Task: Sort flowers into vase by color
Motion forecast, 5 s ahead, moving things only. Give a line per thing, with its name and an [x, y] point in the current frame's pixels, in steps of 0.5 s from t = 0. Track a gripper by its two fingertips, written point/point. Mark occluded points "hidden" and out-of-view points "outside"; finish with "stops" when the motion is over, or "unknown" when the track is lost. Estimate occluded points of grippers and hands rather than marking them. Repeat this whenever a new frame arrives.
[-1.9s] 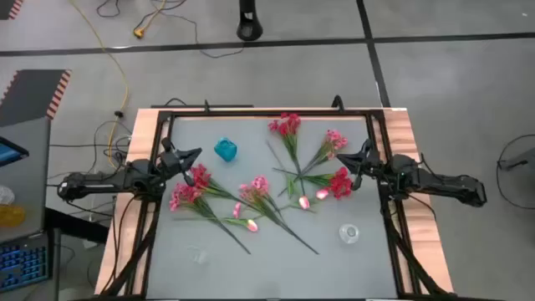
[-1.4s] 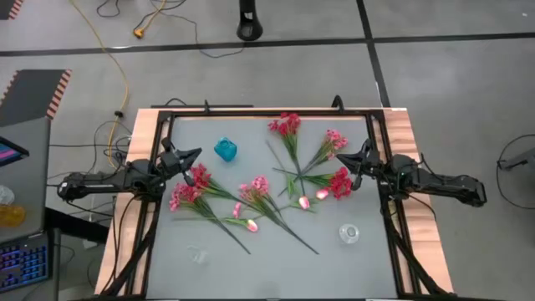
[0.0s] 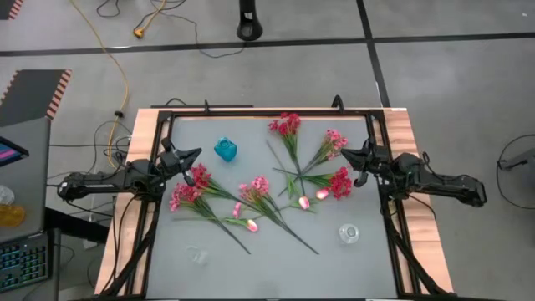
red flower bunch: [326, 181] [326, 181] [326, 181] [326, 181] [326, 181] [326, 181] [326, 181] [326, 182] [322, 176] [313, 159] [300, 144]
robot's right gripper: [341, 151]/[342, 150] [346, 151]/[347, 141] [345, 147]/[346, 135] [310, 149]/[316, 137] [304, 165]/[310, 152] [307, 179]/[312, 167] [312, 185]/[316, 173] [315, 184]/[316, 179] [321, 180]/[321, 178] [324, 159]/[324, 157] [298, 147]/[297, 146]

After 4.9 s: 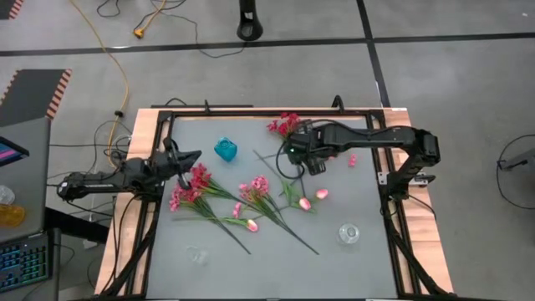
red flower bunch: [305, 145] [282, 137] [271, 135] [271, 137] [271, 139] [271, 139] [271, 139] [272, 138] [265, 122] [256, 101] [239, 98]
robot's left gripper: [202, 153]/[202, 153] [202, 150]/[202, 155] [213, 153]/[213, 158] [237, 154]/[237, 160] [254, 150]/[256, 156] [260, 153]/[261, 158] [261, 155]/[261, 158] [261, 155]/[261, 155] [259, 144]/[259, 144] [248, 118]/[248, 118] [234, 114]/[234, 114]
robot's right gripper: [303, 148]/[302, 147] [276, 139]/[274, 138] [263, 140]/[261, 139] [262, 143]/[261, 142] [261, 145]/[260, 144] [261, 145]/[260, 144] [261, 146]/[260, 145] [261, 146]/[259, 145] [263, 150]/[257, 141] [263, 149]/[262, 137] [272, 143]/[275, 131]

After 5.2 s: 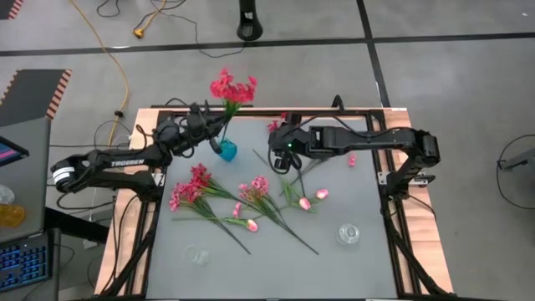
red flower bunch: [232, 100] [237, 108] [239, 109] [245, 117] [246, 125] [243, 127] [237, 127] stops
robot's left gripper: [229, 116]/[229, 116] [233, 120]/[233, 120] [234, 122]/[234, 122] [232, 121]/[235, 125] [220, 122]/[224, 129] [212, 126]/[216, 134] stops
robot's right gripper: [271, 142]/[275, 130] [270, 135]/[275, 124] [270, 135]/[275, 124] [271, 136]/[276, 125] [280, 134]/[288, 126] [263, 137]/[270, 128] [253, 137]/[258, 128] [281, 144]/[287, 138] [287, 148]/[293, 143] [292, 155]/[299, 149] [295, 153]/[296, 152]

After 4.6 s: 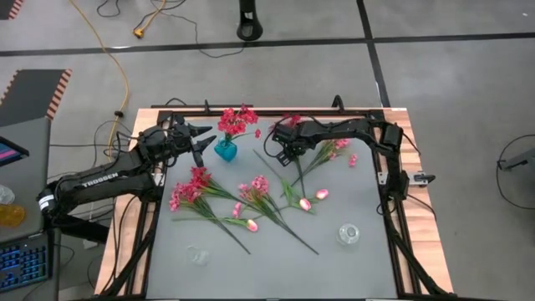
red flower bunch: [291, 143] [288, 130] [285, 118] [281, 105] [272, 98] [256, 121] [235, 144] [231, 149] [229, 149] [224, 146] [195, 122]
pink flower bunch: [324, 154] [331, 152] [338, 150] [344, 148] stops
robot's left gripper: [212, 128]/[216, 136] [212, 128]/[216, 135] [212, 128]/[216, 135] [212, 127]/[216, 134] [215, 129]/[217, 138] [220, 146]/[220, 156] [236, 154]/[236, 164] [243, 157]/[243, 167] [243, 160]/[243, 162] [241, 156]/[241, 156] [211, 132]/[211, 132]
robot's right gripper: [292, 155]/[298, 150] [295, 152]/[295, 152] [293, 136]/[294, 136] [287, 115]/[288, 114] [278, 111]/[279, 110] [265, 134]/[266, 133] [242, 156]/[242, 154] [234, 158]/[234, 156] [234, 158]/[235, 155] [236, 155]/[238, 145] [261, 135]/[266, 124]

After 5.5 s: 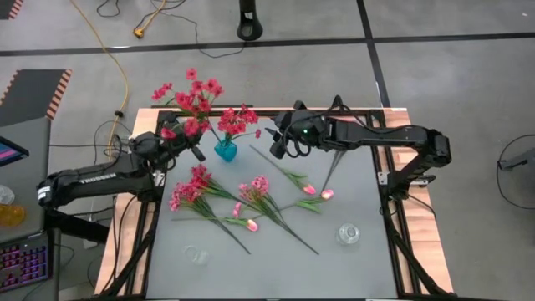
red flower bunch: [195, 108] [212, 108] [212, 116] stops
pink flower bunch: [344, 148] [344, 148] [344, 148] [344, 148] [344, 148] [344, 148] [344, 148] [344, 148] [340, 149] [338, 140] [335, 136]
pink tulip: [302, 204] [302, 204] [302, 204] [302, 204] [302, 204] [302, 204] [302, 204] [302, 204] [318, 209] stops
robot's left gripper: [209, 122]/[209, 122] [219, 126]/[219, 126] [214, 130]/[218, 135] [207, 135]/[212, 142] [207, 143]/[211, 151] stops
robot's right gripper: [266, 128]/[272, 119] [267, 129]/[273, 120] [272, 132]/[278, 123] [300, 134]/[306, 127] [327, 141]/[336, 137] [339, 149]/[348, 149] [335, 152]/[344, 153] [337, 153]/[345, 154] [340, 153]/[341, 153] [337, 144]/[338, 144] [332, 147]/[333, 147]

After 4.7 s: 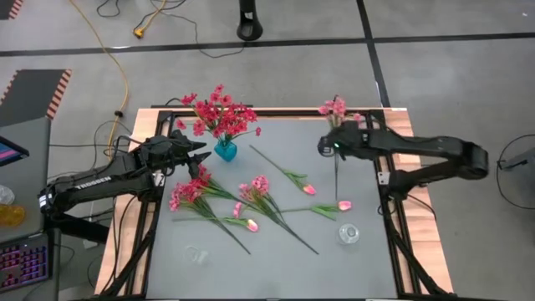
pink flower bunch: [337, 135] [334, 137] [342, 159] [338, 172] [335, 186] [338, 200] [342, 212] [344, 216] [345, 219] [341, 214] [339, 212]
robot's right gripper: [334, 141]/[335, 141] [334, 153]/[335, 153] [342, 175]/[343, 174] [345, 191]/[345, 190] [338, 201]/[339, 200] [345, 216]/[345, 214] [346, 223]/[347, 221] [346, 225]/[347, 219] [347, 229]/[347, 219] [354, 226]/[353, 215] [353, 200]/[354, 191]

